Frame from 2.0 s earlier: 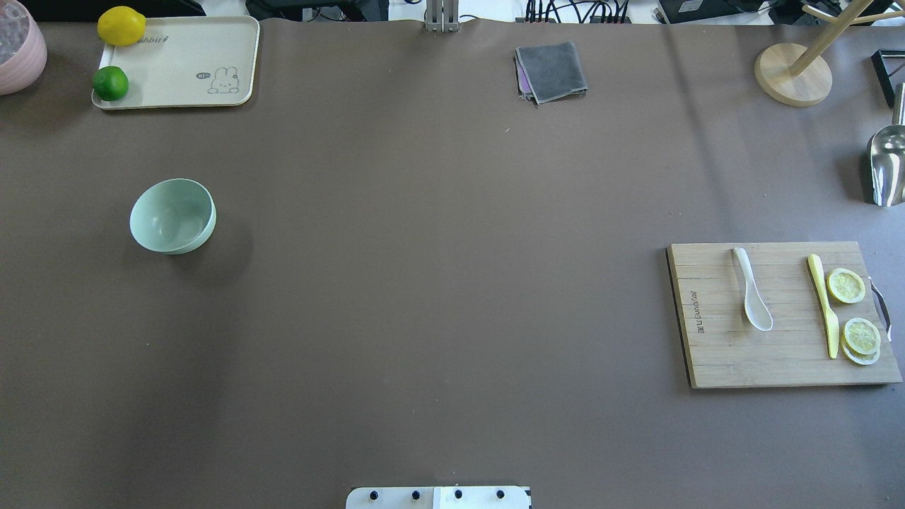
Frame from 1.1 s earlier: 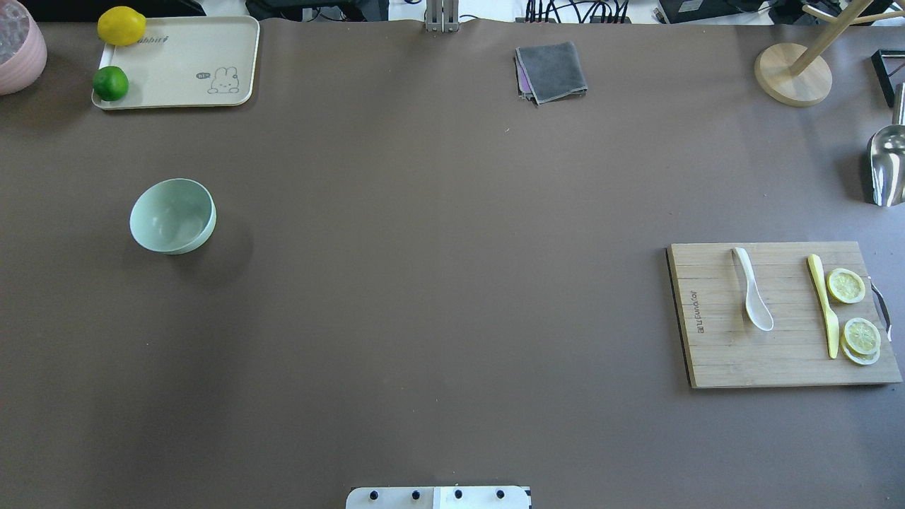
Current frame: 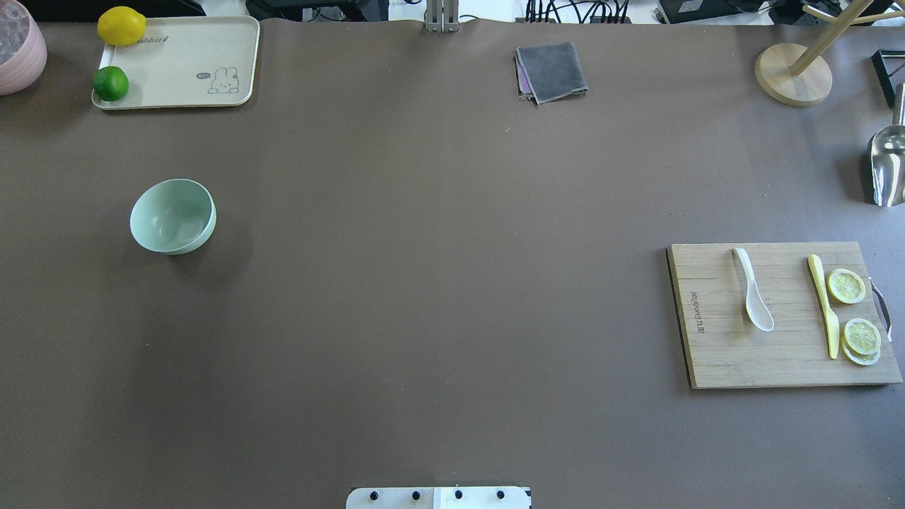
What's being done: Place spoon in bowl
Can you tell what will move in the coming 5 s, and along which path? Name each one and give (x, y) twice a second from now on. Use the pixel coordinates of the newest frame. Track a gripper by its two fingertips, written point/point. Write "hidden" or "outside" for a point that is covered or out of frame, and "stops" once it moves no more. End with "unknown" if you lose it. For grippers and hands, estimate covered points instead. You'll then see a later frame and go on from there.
light green bowl: (172, 216) (172, 216) (173, 216) (174, 216) (203, 206) (266, 211) (342, 226) (417, 242) (431, 251) stops
robot's left gripper: outside (40, 178)/(79, 192) (112, 192)/(152, 200) (143, 208)/(171, 214) (180, 201)/(182, 202) (253, 188)/(255, 188) (351, 216)/(353, 216) (392, 242)/(396, 242) (337, 209)/(381, 211) (157, 172)/(203, 185) (33, 159)/(74, 182)
robot's right gripper: outside (904, 204)/outside (873, 209)/outside (872, 210)/outside (872, 210)/outside (872, 209)/outside (871, 209)/outside (871, 208)/outside (868, 207)/outside (828, 220)/(885, 225) (777, 244)/(835, 244)

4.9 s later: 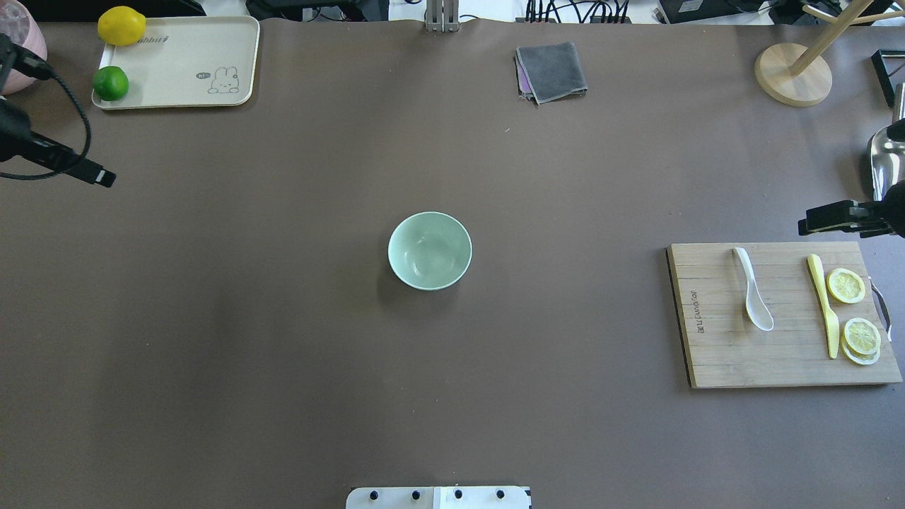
white soup spoon: (754, 291) (754, 291) (754, 291) (754, 291) (754, 289) (705, 273) (597, 249) (520, 250) (450, 250) hidden hidden
robot's right gripper: (786, 238)/(843, 239) (747, 261)/(799, 259) (738, 265)/(778, 265) (737, 269)/(764, 270) (743, 268)/(751, 268) (699, 245)/(707, 246) (593, 224)/(601, 227) (497, 227)/(504, 232) (470, 225)/(477, 231) (452, 222)/(459, 227) (447, 200)/(478, 223)

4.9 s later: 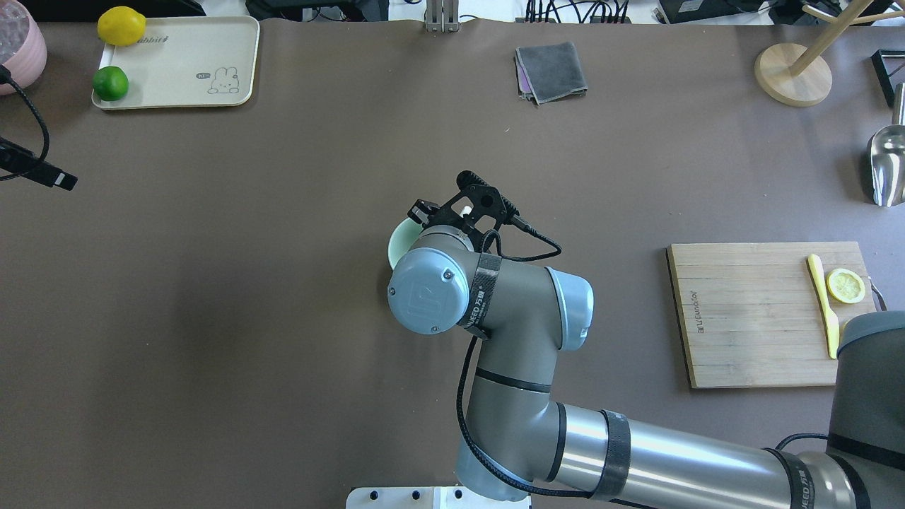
robot's left gripper: (30, 161)/(71, 183) (26, 163)/(69, 182) outside outside outside outside outside outside stops
robot's right gripper: (449, 207)/(472, 224) (471, 187)/(522, 211) (600, 182)/(663, 185) (758, 163)/(821, 154) outside outside outside outside outside outside outside

